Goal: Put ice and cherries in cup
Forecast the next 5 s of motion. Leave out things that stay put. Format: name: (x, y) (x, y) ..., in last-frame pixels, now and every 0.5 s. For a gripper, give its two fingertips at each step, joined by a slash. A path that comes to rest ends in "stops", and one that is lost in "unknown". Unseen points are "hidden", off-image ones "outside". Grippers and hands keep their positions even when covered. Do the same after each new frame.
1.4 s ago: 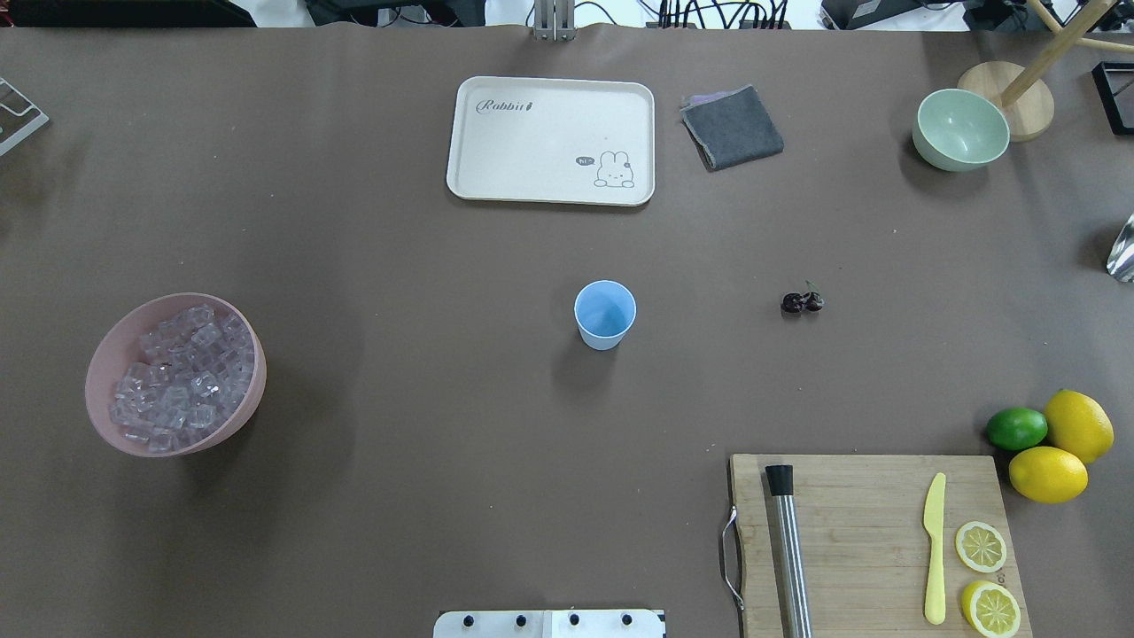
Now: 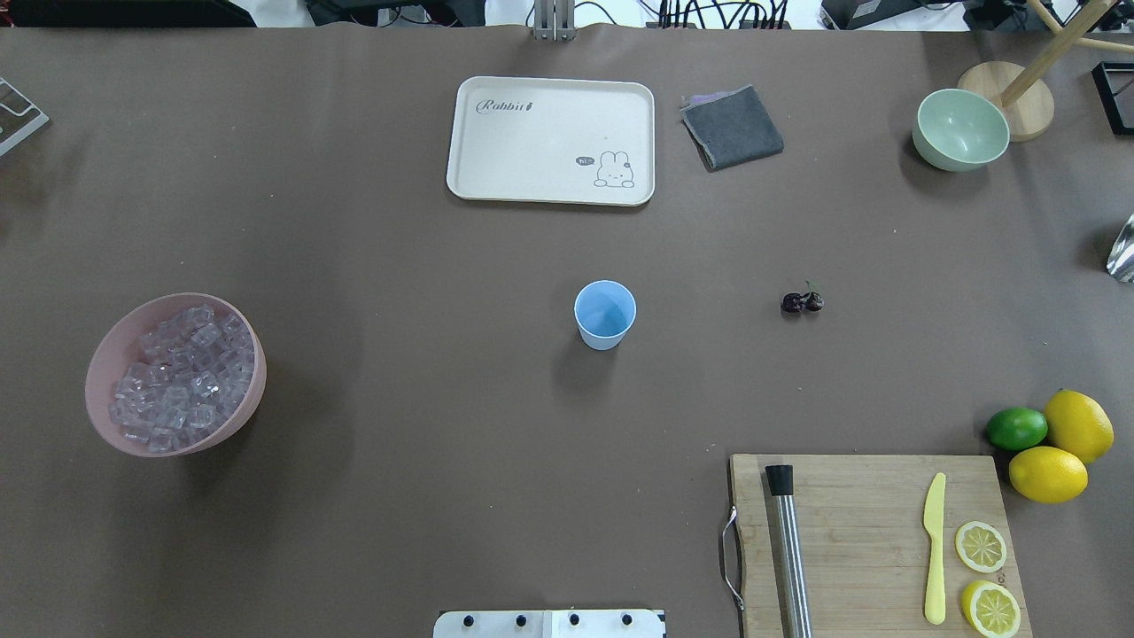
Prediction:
robot's left gripper: outside outside outside outside outside outside outside outside/(20, 178) (43, 212)/(119, 224) (109, 298)/(180, 308) (144, 324)/(211, 335)

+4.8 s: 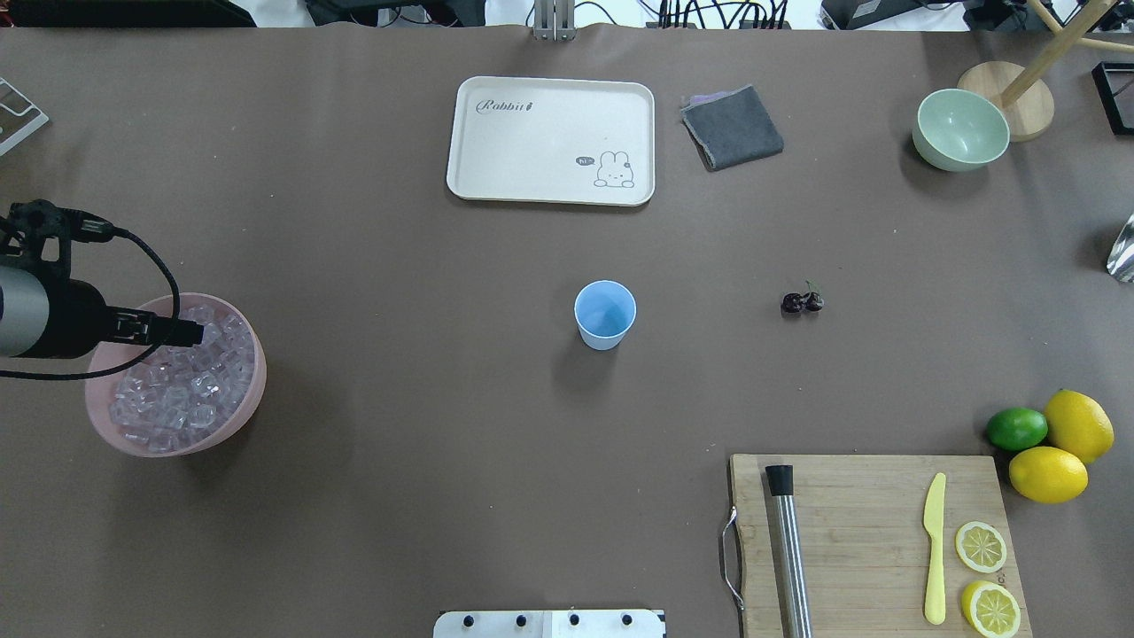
clear ice cube: (216, 344) (216, 344) (216, 344) (216, 344) (216, 344) (216, 344) (216, 344) (211, 343) (178, 316) (184, 280) (317, 251)
robot's left gripper: (129, 322)/(198, 332) (160, 323)/(223, 333) (168, 326)/(222, 334) (174, 335)/(227, 345) (180, 343)/(231, 353) (190, 345)/(229, 352) (200, 348)/(219, 351) (197, 347)/(216, 350) (167, 323)/(186, 326) (176, 289)/(195, 291) (341, 266)/(359, 265)

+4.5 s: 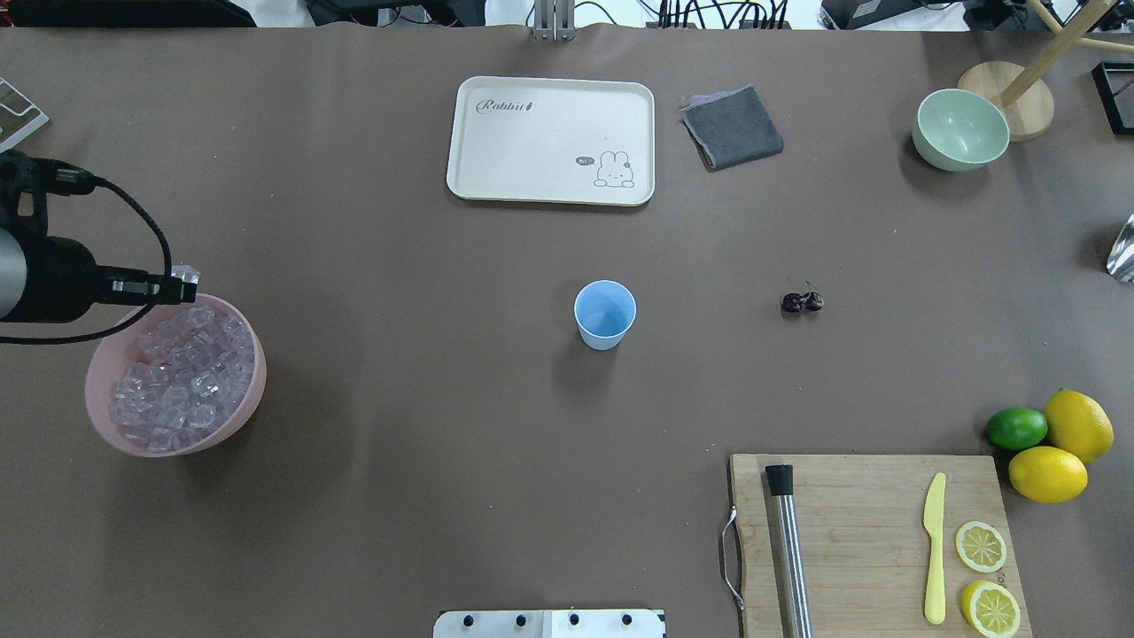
clear ice cube: (184, 278) (322, 250) (491, 276) (569, 295) (601, 289) hidden hidden hidden (602, 330) stops
robot's left gripper: (181, 287)/(200, 289) (349, 267)/(368, 266) (505, 301)/(524, 298) (563, 310)/(583, 306) (601, 301)/(620, 298) (604, 303)/(623, 300) (604, 304)/(625, 301) (575, 311)/(644, 299) (487, 303)/(564, 298) (312, 283)/(399, 290) (165, 333)/(252, 342)

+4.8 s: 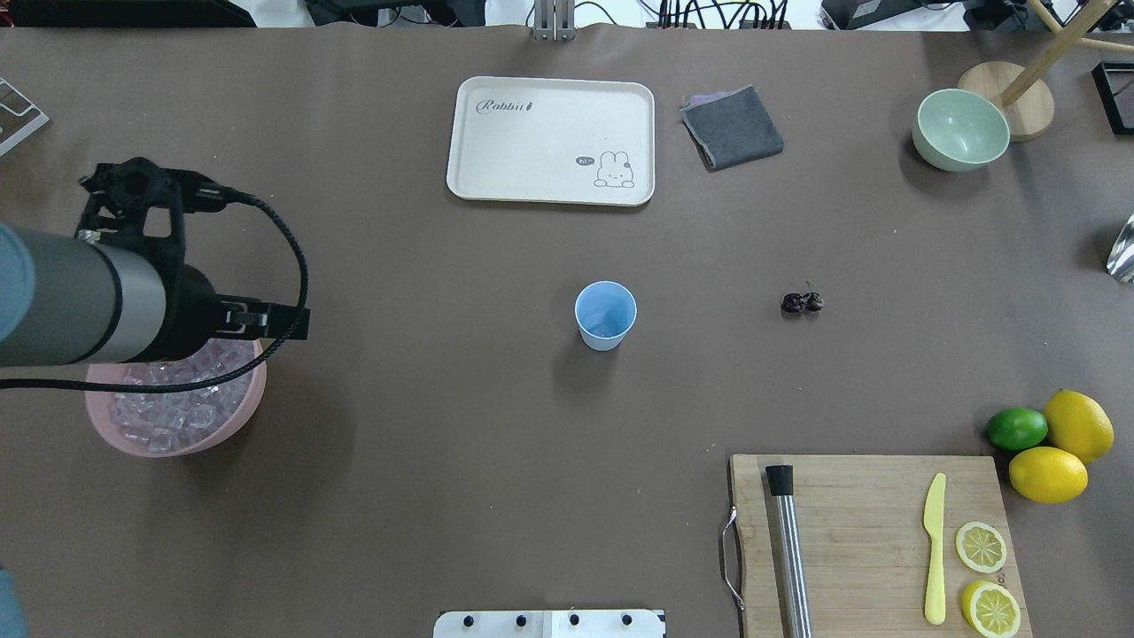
robot's left gripper: (203, 317)/(292, 326) (135, 350)/(215, 361) (106, 369)/(180, 381) (128, 384)/(172, 391) (144, 392)/(184, 399) (154, 397)/(191, 404) (153, 398)/(187, 406) (152, 398)/(187, 406) (156, 404)/(190, 412) (160, 409)/(194, 418) (168, 412)/(188, 417)

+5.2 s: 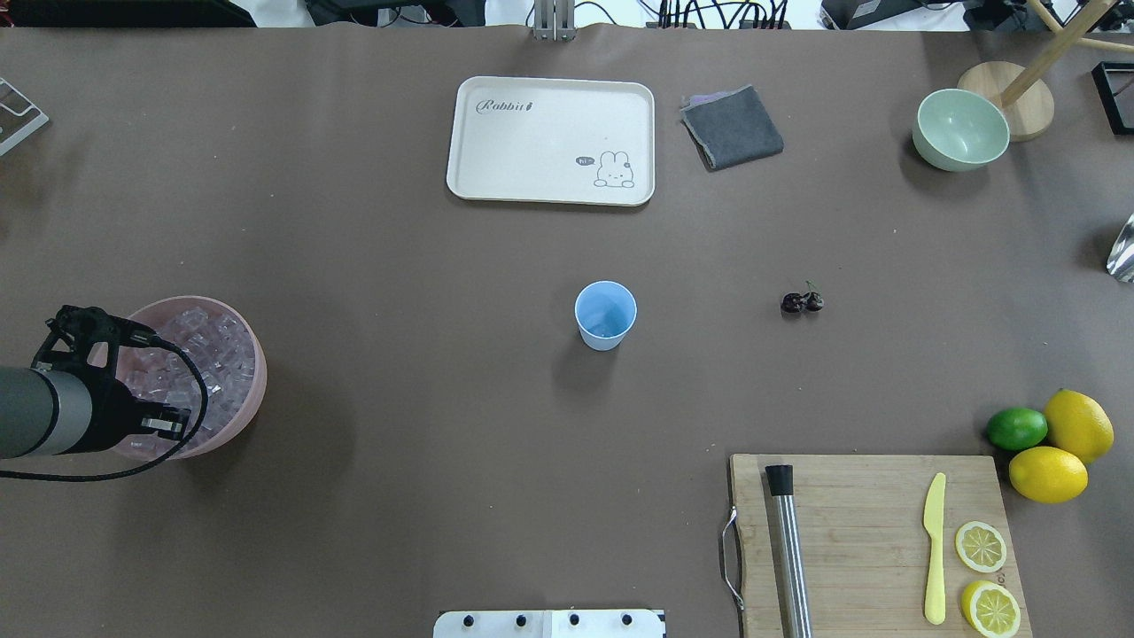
clear ice cube: (182, 425) (235, 367) (288, 309) (356, 265) (498, 291) (587, 308) (606, 305) (628, 300) hidden (601, 321) (601, 321)
robot's left gripper: (170, 412)/(186, 416) (165, 399)/(182, 403) (204, 331)/(221, 335) (345, 249)/(361, 249) (508, 277)/(524, 276) (567, 290)/(583, 288) (575, 285)/(591, 283) (595, 283)/(611, 280) (594, 283)/(625, 278) (543, 275)/(616, 268) (357, 230)/(437, 227)

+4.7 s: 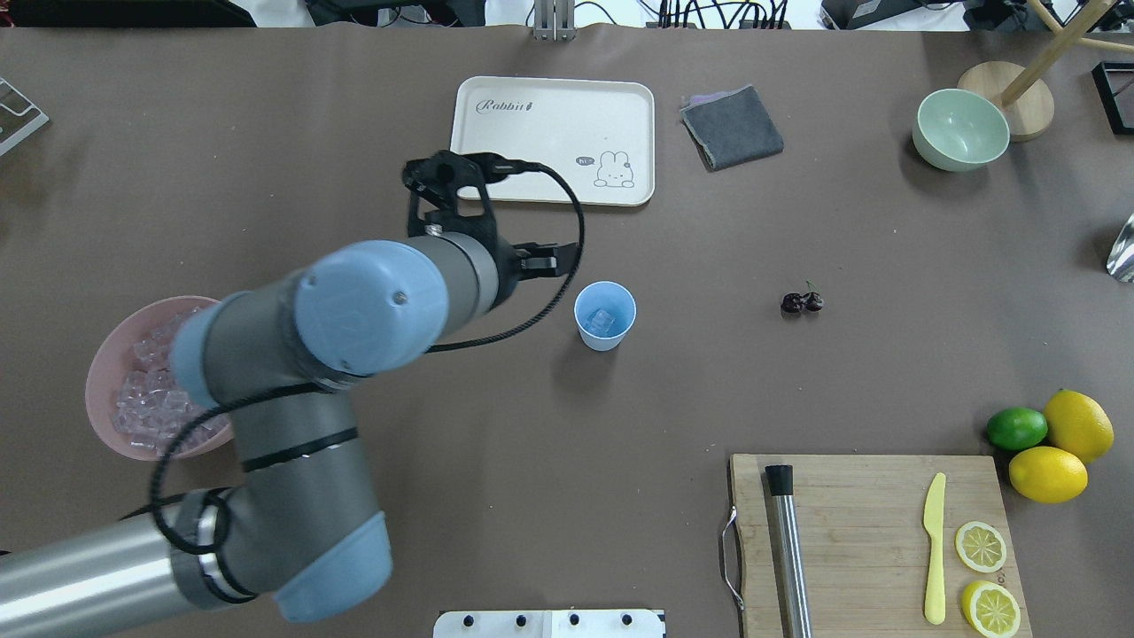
robot's left gripper: (494, 260)/(569, 255) (287, 226)/(369, 221) (151, 252)/(238, 245) (163, 264)/(247, 268) (144, 303)/(218, 325) (138, 353)/(200, 382) (165, 388)/(215, 419) (171, 394)/(215, 422) (175, 395)/(216, 422) (187, 396)/(226, 423) (198, 403)/(226, 423)

